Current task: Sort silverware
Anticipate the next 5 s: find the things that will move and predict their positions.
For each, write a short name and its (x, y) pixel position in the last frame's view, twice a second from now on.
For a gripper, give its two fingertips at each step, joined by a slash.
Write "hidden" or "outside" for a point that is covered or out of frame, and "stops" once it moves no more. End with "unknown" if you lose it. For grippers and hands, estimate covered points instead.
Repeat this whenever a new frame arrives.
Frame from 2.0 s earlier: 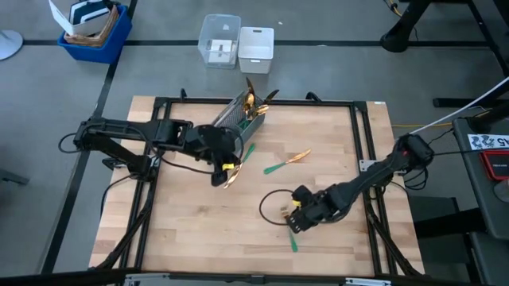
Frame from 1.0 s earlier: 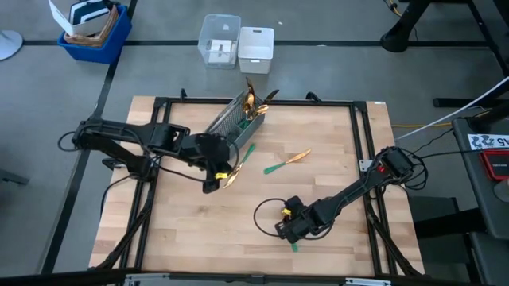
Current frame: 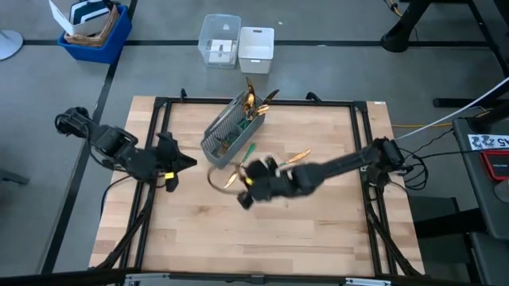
gold fork with green handle: (256, 172) (245, 160) (235, 148) (224, 137) (225, 138) (228, 140) stops
robot's left gripper: (196, 161)/(197, 162) (201, 157)/(201, 157) (200, 149)/(200, 150) (200, 149)/(200, 149) (200, 149)/(200, 149) (200, 149)/(200, 149) (213, 158)/(213, 159) (239, 171)/(240, 172) (263, 167)/(264, 167) stops
robot's right gripper: (241, 177)/(241, 177) (223, 124)/(223, 124) (210, 116)/(211, 115) (215, 125)/(215, 125) (215, 127)/(216, 124) (225, 126)/(226, 121) (259, 149)/(260, 143) (293, 167)/(294, 162) (292, 168)/(291, 163) (285, 165)/(284, 160) (285, 165)/(284, 161)

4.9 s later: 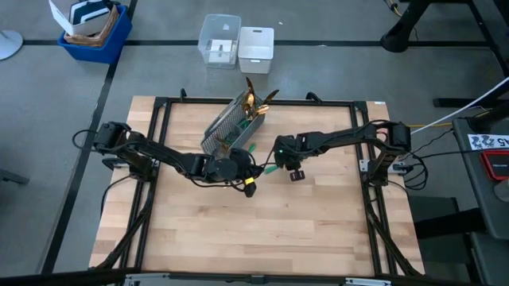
gold knife with green handle: (287, 162) (287, 162) (288, 164) (287, 163) (287, 165) (286, 174) (284, 181) (279, 183) (276, 185) stops
robot's left gripper: (263, 169)/(264, 170) (263, 170)/(264, 170) (263, 172)/(263, 172) (263, 172)/(263, 172) (262, 171)/(263, 172) (257, 167)/(258, 167) (252, 174)/(252, 175) (252, 177)/(252, 177) (254, 183)/(254, 184) (254, 184)/(255, 185) (257, 188)/(257, 189)
robot's right gripper: (285, 165)/(284, 160) (286, 168)/(285, 163) (286, 169)/(286, 168) (285, 170)/(285, 166) (285, 170)/(285, 169) (284, 177)/(284, 176) (276, 180)/(276, 179) (274, 184)/(274, 183) (274, 186)/(274, 180) stops

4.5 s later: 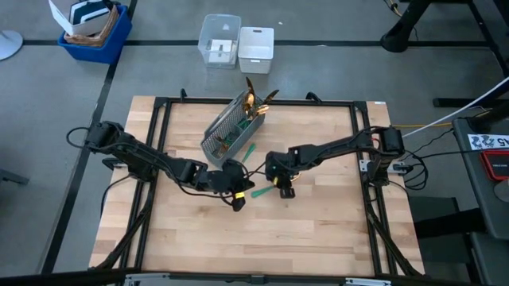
robot's left gripper: (254, 184)/(255, 185) (257, 188)/(257, 189) (256, 186)/(256, 187) (255, 186)/(256, 187) (256, 186)/(256, 187) (254, 190)/(254, 191) (261, 191)/(261, 192) stops
robot's right gripper: (275, 187)/(274, 181) (275, 189)/(275, 183) (275, 188)/(274, 183) (273, 186)/(273, 184) (272, 187)/(272, 185) (269, 188)/(269, 186) stops

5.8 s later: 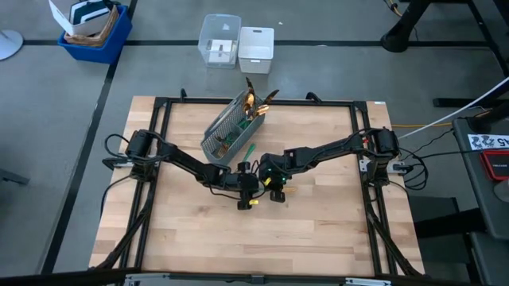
gold knife with green handle: (269, 188) (270, 188) (268, 188) (266, 188) (273, 184) (286, 158) (287, 130) (282, 131) stops
robot's left gripper: (259, 185)/(259, 190) (259, 189)/(259, 190) (259, 191)/(259, 192) (260, 191)/(260, 193) (263, 191)/(264, 193) (276, 168)/(277, 170) (282, 141)/(283, 142) (282, 135)/(282, 136) stops
robot's right gripper: (266, 191)/(266, 189) (266, 191)/(266, 189) (267, 191)/(268, 187) (276, 183)/(276, 179) (287, 156)/(289, 153) (300, 126)/(302, 122) (313, 96)/(315, 92) (298, 114)/(297, 109) (291, 116)/(289, 112) (288, 126)/(285, 121) (285, 122)/(285, 122)

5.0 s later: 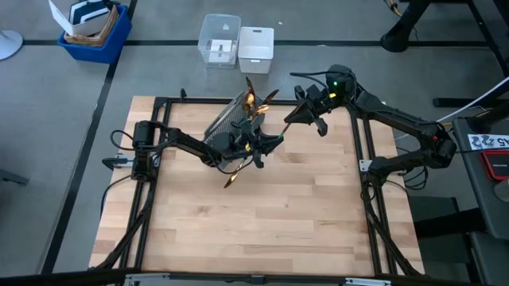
gold knife with green handle: (282, 133) (281, 127) (280, 122) (283, 107) (276, 93) (267, 98) (263, 103) (260, 106) (257, 109) stops
robot's left gripper: (282, 136)/(282, 137) (282, 135)/(282, 136) (281, 129)/(281, 134) (277, 115)/(278, 119) (271, 104)/(271, 108) (262, 99)/(260, 106) (267, 102)/(266, 110) (267, 108)/(265, 116) (260, 134)/(260, 141) (241, 185)/(243, 192) (239, 179)/(245, 185)
robot's right gripper: (285, 122)/(285, 122) (284, 119)/(283, 119) (281, 109)/(281, 109) (288, 91)/(288, 91) (287, 73)/(287, 73) (272, 80)/(272, 80) (258, 96)/(258, 96) (255, 99)/(256, 95) (271, 89)/(272, 83) (281, 102)/(282, 96) (281, 111)/(281, 105)

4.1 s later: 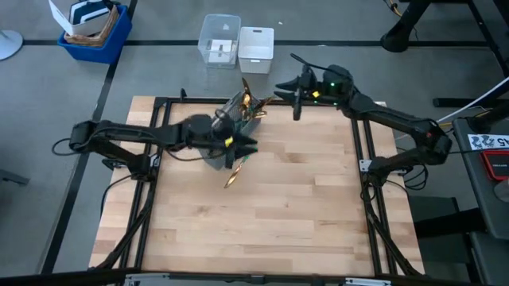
gold knife with green handle: (239, 166) (239, 166) (239, 166) (239, 166) (239, 166) (241, 167) (246, 173) (249, 178) (251, 183) stops
robot's left gripper: (257, 142)/(258, 149) (235, 188)/(238, 195) (240, 175)/(246, 181) (242, 159)/(247, 163) (242, 160)/(247, 163) (242, 164)/(247, 168) (246, 177)/(247, 179) (250, 182)/(251, 183) (253, 182)/(253, 184) (255, 184)/(256, 185) (257, 181)/(260, 186)
robot's right gripper: (274, 91)/(276, 85) (281, 105)/(281, 99) (281, 111)/(281, 105) (281, 111)/(281, 105) (281, 112)/(281, 106) (282, 113)/(281, 107) (287, 125)/(286, 120) (280, 151)/(280, 146) (276, 165)/(274, 159) (273, 168)/(271, 162) (273, 167)/(271, 162)

